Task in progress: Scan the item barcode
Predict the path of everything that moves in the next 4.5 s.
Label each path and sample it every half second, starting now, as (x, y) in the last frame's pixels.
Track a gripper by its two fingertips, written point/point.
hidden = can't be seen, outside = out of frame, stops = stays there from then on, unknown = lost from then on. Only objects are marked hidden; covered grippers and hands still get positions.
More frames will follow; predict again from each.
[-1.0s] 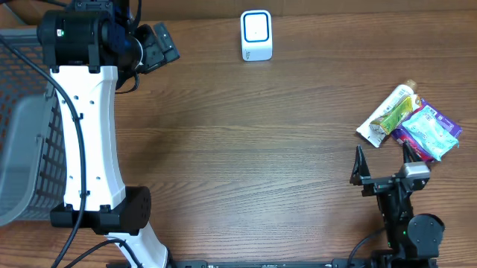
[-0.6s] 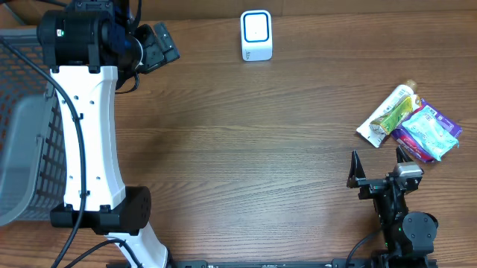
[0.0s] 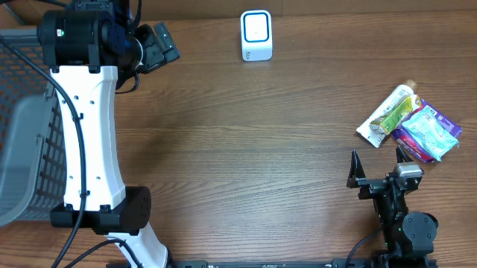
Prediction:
left gripper: (112, 31)/(161, 24) (112, 32)/(161, 24) (82, 43)/(140, 33) (63, 73)/(130, 62) (97, 106)/(157, 101) (119, 127)/(173, 128) (141, 147)/(189, 155) (145, 151)/(192, 160) stops

